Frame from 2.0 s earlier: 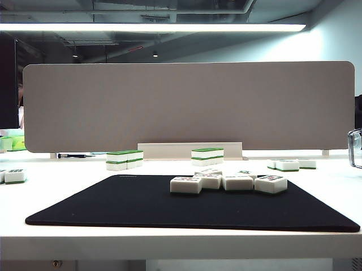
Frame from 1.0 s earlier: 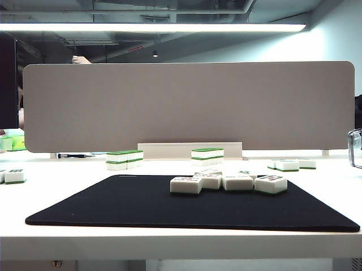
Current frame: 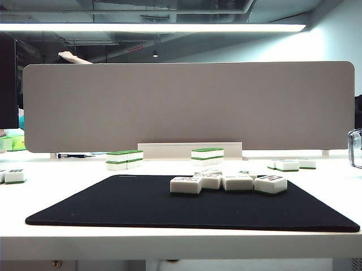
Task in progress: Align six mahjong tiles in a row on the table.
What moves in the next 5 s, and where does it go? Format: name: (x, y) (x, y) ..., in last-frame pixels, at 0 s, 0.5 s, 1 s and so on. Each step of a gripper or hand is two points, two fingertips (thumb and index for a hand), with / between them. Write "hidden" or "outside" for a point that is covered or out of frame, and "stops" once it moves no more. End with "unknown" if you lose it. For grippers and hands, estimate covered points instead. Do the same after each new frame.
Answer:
human hand: (64, 58)/(59, 54) (64, 56)/(61, 51) (65, 60)/(60, 55) (67, 62)/(61, 58) (70, 64)/(66, 60) (70, 64)/(66, 60) (70, 64)/(66, 60) outside outside outside outside
robot's left gripper: outside outside outside outside outside outside outside outside (30, 5)/(30, 5) (100, 27)/(100, 27) (158, 58)/(158, 58)

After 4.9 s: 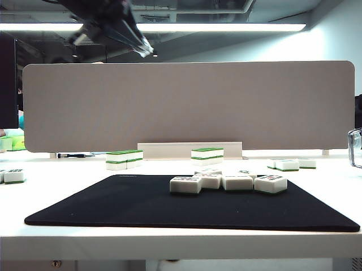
white and green mahjong tile: (246, 177) (246, 177) (246, 177) (246, 177) (246, 177) (246, 177) (245, 177) (225, 146) (166, 125) (120, 132) (116, 154)
robot's left gripper: (149, 52)/(149, 52) (185, 87)/(185, 87) (214, 113)/(214, 113) (228, 140)/(228, 139) (226, 158)/(250, 151) (234, 174)/(260, 169) (238, 179)/(254, 177) (229, 145)/(245, 142) (150, 121)/(165, 122) (111, 131)/(126, 133) (108, 159)/(123, 161)

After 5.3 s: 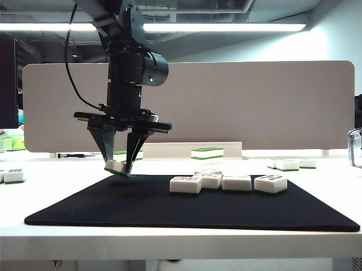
white and green mahjong tile: (117, 168) (127, 174) stops
white and green mahjong tile: (236, 183) (236, 183) (236, 183) (236, 183) (236, 183) (237, 184) (237, 184) (237, 184) (237, 184) (237, 184) (236, 162)
robot's left gripper: (111, 169)/(125, 172) (120, 176)/(133, 178) (114, 180)/(139, 183) (125, 150)/(150, 150) (202, 149)/(218, 152) (237, 175)/(248, 184) (232, 174)/(243, 184) (230, 164)/(241, 174) (241, 171)/(253, 181) (231, 178)/(241, 186) (235, 182)/(241, 186)

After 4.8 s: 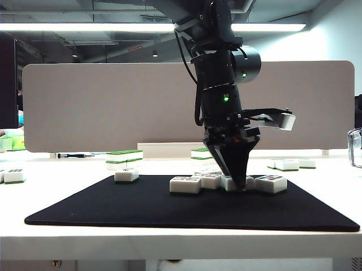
white and green mahjong tile: (238, 183) (235, 137) (175, 134) (157, 153) (147, 168) (148, 172) (147, 174) stops
robot's left gripper: (236, 183)/(242, 188) (237, 142)/(246, 143) (171, 135)/(180, 135) (148, 145)/(158, 145) (143, 170)/(154, 170) (143, 174)/(154, 174) (141, 174)/(156, 174) (141, 172)/(158, 171) (176, 152)/(192, 151) (199, 167)/(214, 171) (203, 165)/(217, 169)

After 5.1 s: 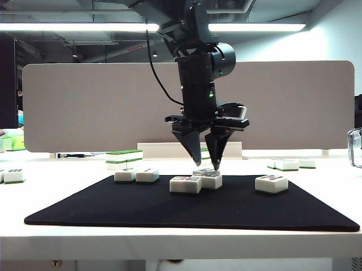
white and green mahjong tile: (126, 176) (126, 176) (126, 176) (126, 176) (126, 176) (126, 176) (121, 176) (117, 176) stops
white and green mahjong tile: (147, 176) (147, 176) (147, 176) (144, 176) (144, 176) (144, 176) (139, 176) (134, 176) stops
white and green mahjong tile: (206, 176) (206, 176) (172, 176) (163, 177) (164, 177) (163, 177) (157, 177) (152, 176) stops
white and green mahjong tile: (207, 182) (207, 182) (206, 182) (206, 182) (206, 182) (206, 182) (206, 182) (206, 182) (207, 182) (204, 182) (186, 176)
robot's left gripper: (201, 165)/(215, 169) (203, 173)/(211, 175) (169, 175)/(178, 176) (157, 177)/(171, 178) (166, 161)/(179, 162) (180, 176)/(193, 177) (167, 172)/(180, 174) (197, 166)/(208, 168) (201, 175)/(216, 178) (204, 184)/(218, 188) (179, 177)/(191, 181)

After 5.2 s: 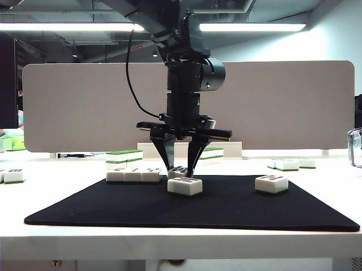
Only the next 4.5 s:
white and green mahjong tile: (271, 185) (271, 185) (271, 185) (271, 185) (271, 185) (271, 185) (251, 181) (225, 179) (201, 177) (201, 176)
robot's left gripper: (173, 176)/(187, 178) (167, 175)/(186, 176) (168, 161)/(190, 162) (218, 148)/(240, 151) (246, 170)/(287, 177) (257, 186)/(298, 195) (258, 184)/(275, 189) (207, 180)/(222, 182) (193, 181)/(209, 182) (177, 143)/(201, 145)

